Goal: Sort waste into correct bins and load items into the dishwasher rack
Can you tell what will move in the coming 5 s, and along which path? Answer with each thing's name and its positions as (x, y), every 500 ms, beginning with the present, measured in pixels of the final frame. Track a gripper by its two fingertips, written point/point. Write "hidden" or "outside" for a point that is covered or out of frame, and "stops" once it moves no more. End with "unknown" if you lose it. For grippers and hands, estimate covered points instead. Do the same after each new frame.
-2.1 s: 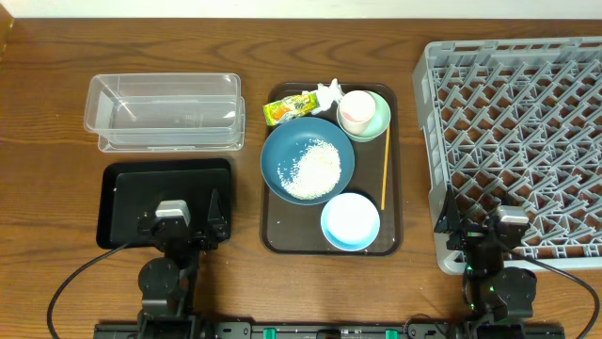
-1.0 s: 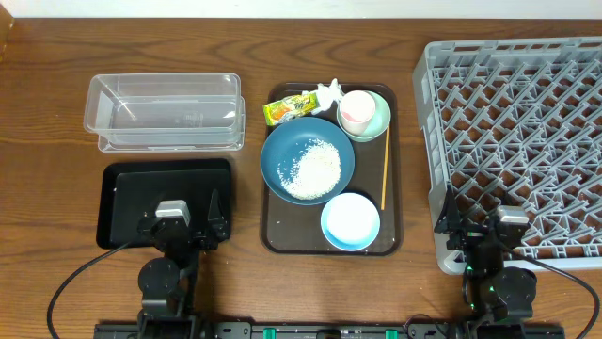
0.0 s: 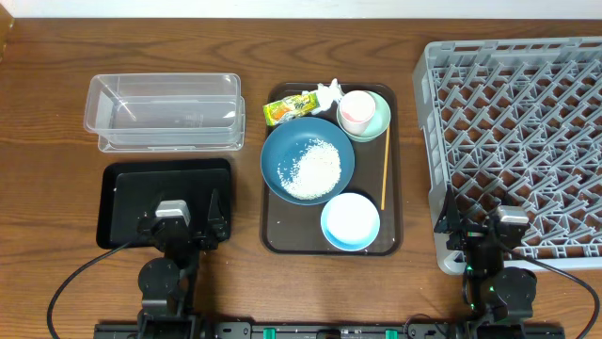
robot's left gripper: (166, 192)/(216, 190) (223, 197)/(253, 203) (260, 211)/(273, 232) (248, 197)/(274, 208) (217, 178)/(263, 194) (232, 172)/(276, 187) (283, 145)/(335, 167) (322, 142)/(370, 160) (338, 152)/(370, 163) (342, 162)/(368, 172) (346, 161)/(370, 171)

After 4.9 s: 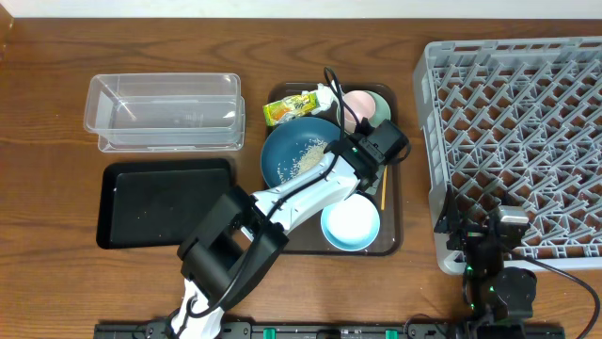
dark blue plate: (308, 161) (308, 161) (308, 161) (308, 161) (309, 160) (304, 160) (287, 161) (246, 171) (223, 176) (200, 180) (214, 181)
pile of white rice: (314, 171) (314, 171) (314, 171) (314, 171) (315, 169) (312, 169) (294, 169) (239, 182) (215, 190) (190, 198) (200, 197)
robot's left gripper: (347, 162)/(371, 172) (347, 161)/(369, 169) (349, 162)/(367, 169) (350, 168)/(361, 172) (352, 168)/(354, 168) (349, 166)/(350, 167) (338, 163)/(339, 164) (305, 172)/(306, 172) (272, 161)/(273, 161) (246, 157)/(247, 157) (258, 160)/(259, 160)

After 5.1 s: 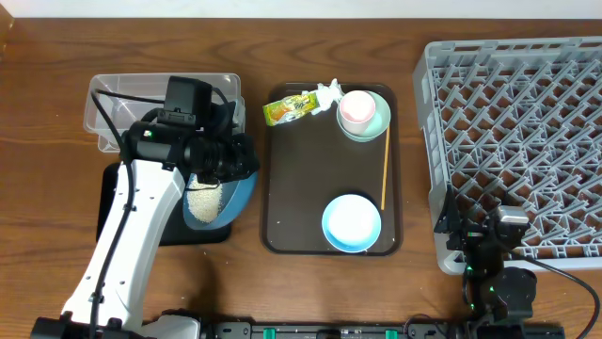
dark blue plate: (219, 181) (222, 180) (216, 181) (211, 184) (202, 186) (190, 186) (186, 184) (180, 184) stops
pile of white rice: (204, 197) (208, 194) (203, 196) (197, 201) (190, 206) stops
robot's left gripper: (258, 159)/(259, 159) (251, 153)/(252, 153) (239, 157)/(239, 157) (223, 153)/(224, 152) (204, 155)/(204, 154) (188, 155)/(188, 155) (179, 151)/(179, 150) (170, 153)/(170, 153) stops

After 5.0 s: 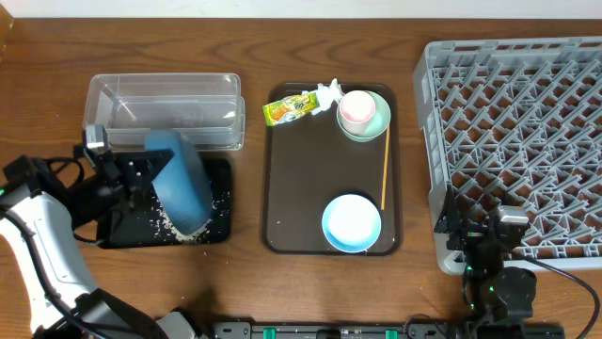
dark blue plate: (179, 182) (180, 185) (181, 188) (176, 182) (210, 169) (253, 154) (284, 148) (294, 155) (305, 162) stops
robot's left gripper: (169, 154)/(169, 153) (169, 158)/(169, 157) (171, 158)/(171, 157) (171, 157)/(171, 157) (193, 146)/(193, 146) (292, 145)/(294, 145) (336, 146)/(338, 146) (343, 152)/(344, 152) (348, 159)/(356, 161) (339, 157)/(370, 166) (308, 162)/(351, 178)

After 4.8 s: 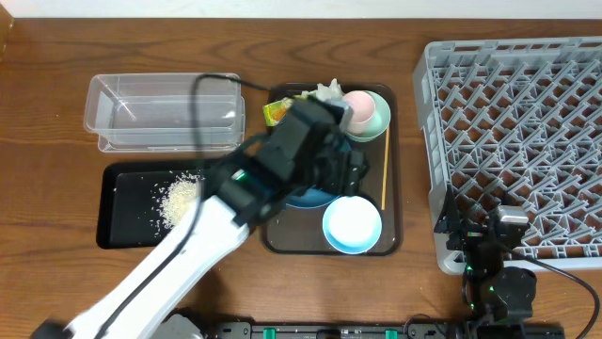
robot's left gripper: (331, 149)/(370, 163) (275, 166)/(322, 181) (237, 159)/(289, 164) (111, 200)/(155, 164) (107, 202)/(150, 165) stops
robot's right gripper: (452, 187)/(502, 194) (452, 187)/(502, 194) (452, 187)/(502, 194) (452, 187)/(502, 194) (437, 189)/(481, 190) (399, 219)/(402, 211) (394, 211)/(407, 222) (361, 201)/(407, 201) (325, 223)/(370, 214) (319, 230)/(349, 221) (329, 231)/(343, 227)

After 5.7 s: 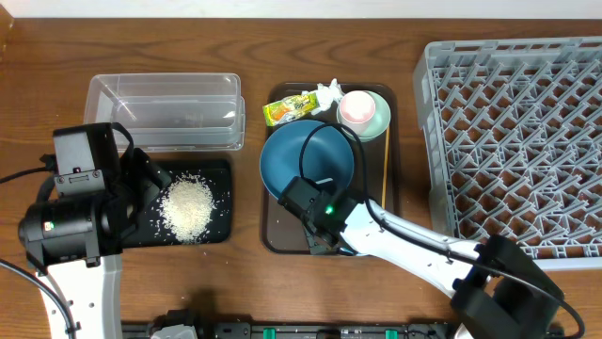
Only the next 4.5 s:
light blue bowl: (355, 227) (411, 186) (478, 129) (501, 103) (495, 98) (488, 94) (490, 99) (492, 110) (492, 119) (492, 119)
robot's right gripper: (336, 231)/(336, 231) (372, 190)/(372, 190) (468, 125)/(468, 125) (483, 78)/(483, 78) (474, 83)/(474, 83) (475, 86)/(475, 86) (498, 93)/(498, 95) (529, 100)/(533, 109) (541, 106)/(547, 111) (485, 107)/(485, 107)

